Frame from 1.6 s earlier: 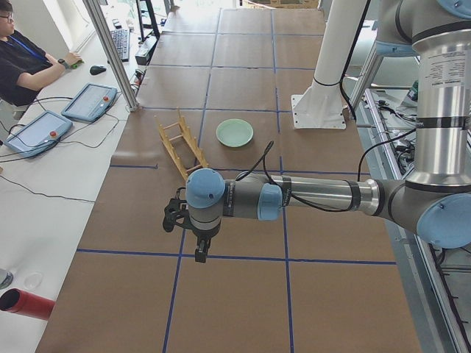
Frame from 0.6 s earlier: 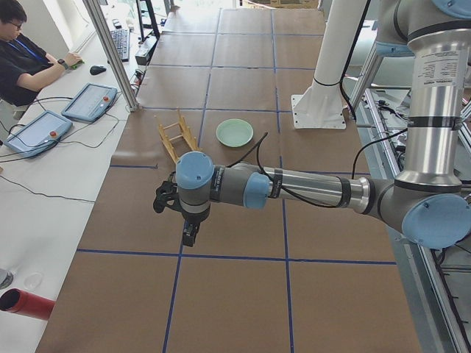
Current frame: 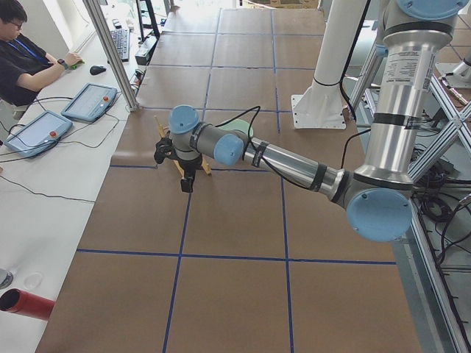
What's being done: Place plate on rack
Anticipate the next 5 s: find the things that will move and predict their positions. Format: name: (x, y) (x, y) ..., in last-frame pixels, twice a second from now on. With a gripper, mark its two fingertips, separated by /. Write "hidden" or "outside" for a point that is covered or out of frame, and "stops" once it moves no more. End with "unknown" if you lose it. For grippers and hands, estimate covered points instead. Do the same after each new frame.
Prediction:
light green plate: (235, 133) (235, 133) (235, 133) (235, 133) (235, 133) (235, 133) (235, 134) (234, 135) (228, 121) (220, 99) (199, 98)
robot gripper: (186, 193)/(188, 189) (197, 166)/(198, 162) (208, 139)/(208, 135) (218, 117)/(217, 114) (223, 119)/(222, 116) (227, 121)/(226, 118) (230, 124)/(229, 121) (230, 125)/(229, 122) (224, 108)/(223, 106) (215, 83)/(214, 81) (197, 83)/(197, 80)

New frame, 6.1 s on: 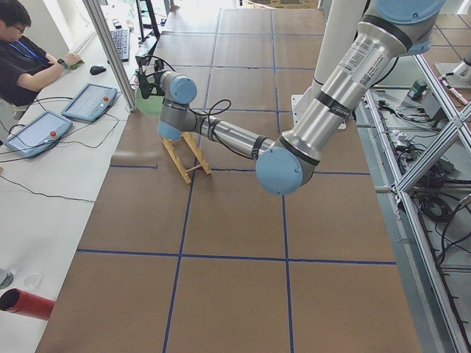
light green plate: (154, 98) (158, 101) (162, 107) (166, 112) (167, 114) stops
robot gripper: (158, 83)/(158, 80) (162, 86)/(161, 83) (166, 93)/(165, 90) (168, 98)/(168, 95) (170, 100)/(169, 97) (171, 112)/(170, 107) (170, 158)/(171, 154) (169, 205)/(172, 201) (185, 246)/(188, 242) (192, 265)/(195, 261) (189, 264)/(192, 260)

